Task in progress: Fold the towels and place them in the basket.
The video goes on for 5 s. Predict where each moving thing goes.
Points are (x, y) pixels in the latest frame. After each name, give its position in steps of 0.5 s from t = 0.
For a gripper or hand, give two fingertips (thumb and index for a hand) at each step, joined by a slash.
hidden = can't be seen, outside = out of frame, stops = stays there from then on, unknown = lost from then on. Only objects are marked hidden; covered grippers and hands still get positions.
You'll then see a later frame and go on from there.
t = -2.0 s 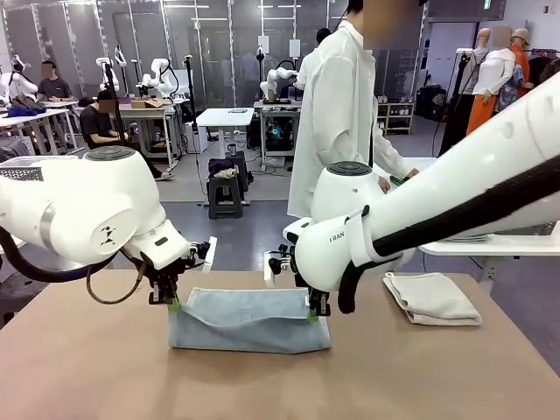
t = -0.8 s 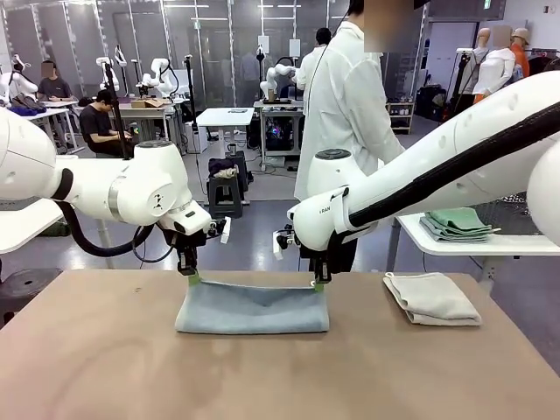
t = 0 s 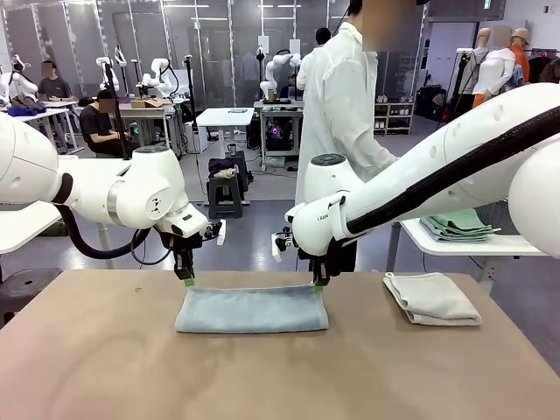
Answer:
hand on the left: outside outside (482, 182)/(479, 192) (484, 209)/(483, 219) (438, 222)/(436, 231) outside outside outside (384, 261)/(378, 270) (383, 253)/(375, 260) (430, 227)/(427, 233)
robot's left gripper: (189, 289)/(191, 278) (188, 283)/(192, 263) (179, 254)/(185, 232) (132, 247)/(142, 221) (100, 257)/(113, 233) (93, 261)/(105, 240) (96, 266)/(108, 245) stops
robot's right gripper: (318, 281)/(319, 290) (320, 265)/(322, 287) (333, 253)/(329, 276) (348, 261)/(326, 275) (348, 263)/(327, 277) (342, 291)/(305, 293) (327, 291)/(288, 285) (328, 291)/(289, 286) (331, 298)/(293, 294) (335, 296)/(300, 292) (331, 302)/(297, 296)

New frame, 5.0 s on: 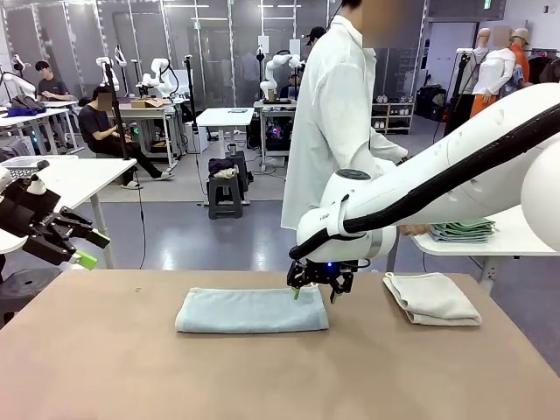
light blue towel: (252, 311) (252, 311) (252, 311) (252, 311) (252, 311) (253, 311) (254, 311) (257, 311) (252, 308) (245, 307) (230, 311)
hand on the left: (430, 227)/(427, 233) (449, 226)/(446, 237) (462, 224)/(460, 238) (458, 219)/(454, 232) outside outside outside outside outside outside outside
robot's right gripper: (331, 302)/(297, 296) (331, 306)/(299, 301) (331, 308)/(302, 304) (326, 308)/(305, 305) (317, 309)/(314, 308) (316, 309)/(315, 309) (317, 308)/(316, 308) (320, 308)/(319, 307) (311, 299)/(310, 299) (246, 283)/(245, 283) (178, 319)/(176, 319)

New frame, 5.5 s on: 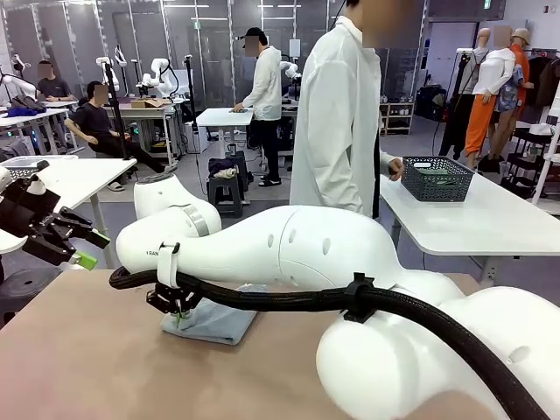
hand on the right: (399, 172)/(393, 179) (383, 187)/(379, 194) outside outside outside outside outside outside outside outside outside
robot's right gripper: (184, 320)/(178, 321) (192, 310)/(167, 313) (215, 280)/(193, 280) (226, 273)/(205, 271) (243, 282)/(224, 279) (243, 298)/(226, 293) (241, 301)/(229, 297) (235, 298)/(233, 298) (231, 295)/(230, 295) (210, 284)/(210, 284) (197, 294)/(193, 293)

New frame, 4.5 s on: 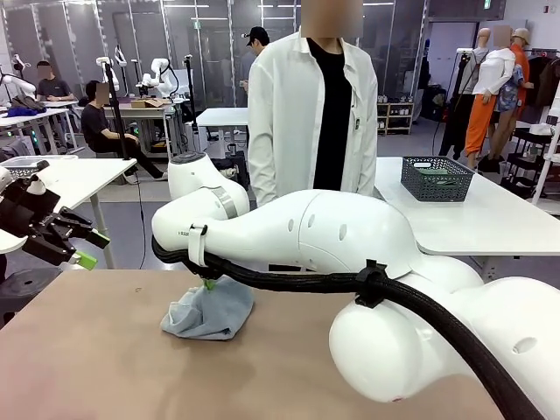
robot's right gripper: (210, 284)/(210, 284) (197, 294)/(193, 293) (202, 296)/(183, 291) (205, 274)/(184, 267) (219, 273)/(197, 265) (256, 299)/(232, 289) (236, 288)/(216, 273) (252, 300)/(231, 286) (253, 299)/(231, 285) (253, 299)/(231, 285) (247, 311)/(225, 297)

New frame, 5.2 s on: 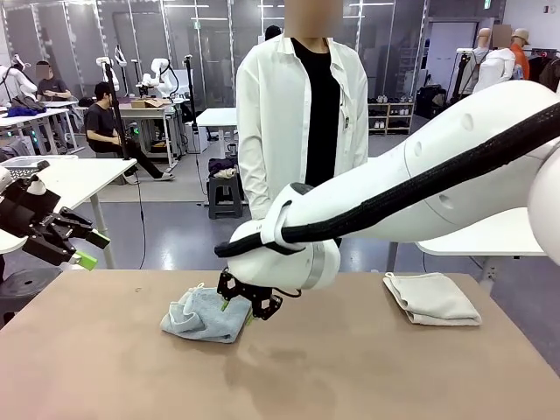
light blue towel: (207, 314) (207, 314) (207, 314) (204, 314) (203, 315) (203, 315) (233, 306) (303, 288) (369, 274) (400, 269) (408, 267)
robot's right gripper: (246, 321)/(224, 307) (254, 326)/(233, 312) (244, 324)/(228, 313) (230, 318)/(226, 315) (230, 318)/(228, 317) (230, 319)/(229, 318) (249, 303)/(247, 302) (326, 259)/(324, 258) (386, 244)/(385, 244) (413, 239)/(412, 239) (420, 239)/(419, 238)

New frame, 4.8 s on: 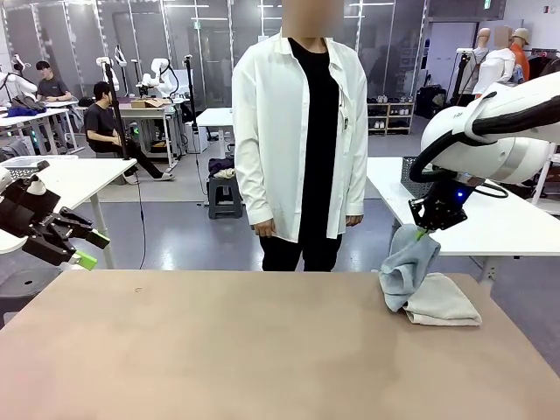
light blue towel: (409, 267) (407, 268) (416, 275) (427, 274) (429, 284) (431, 290) stops
hand on the left: (274, 231)/(270, 236) (275, 232)/(270, 237) (278, 232)/(273, 238) (279, 233)/(275, 239) (279, 233)/(275, 239) (277, 233)/(272, 239) (264, 234)/(259, 240) (249, 236)/(244, 243) (258, 240)/(253, 247) (285, 247)/(280, 254) (288, 247)/(284, 253)
hand on the right: (347, 222)/(351, 226) (347, 221)/(351, 225) (348, 220)/(352, 225) (349, 220)/(353, 224) (348, 220)/(352, 223) (346, 220)/(351, 223) (337, 222)/(341, 225) (331, 225)/(335, 229) (345, 239)/(350, 244) (395, 244)/(402, 254) (431, 269)/(448, 280)
robot's right gripper: (421, 238)/(419, 238) (420, 240)/(418, 239) (439, 251)/(437, 250) (457, 257)/(453, 256) (470, 269)/(452, 264) (488, 256)/(459, 251) (550, 171)/(512, 164) outside/(522, 158) outside/(529, 151) stops

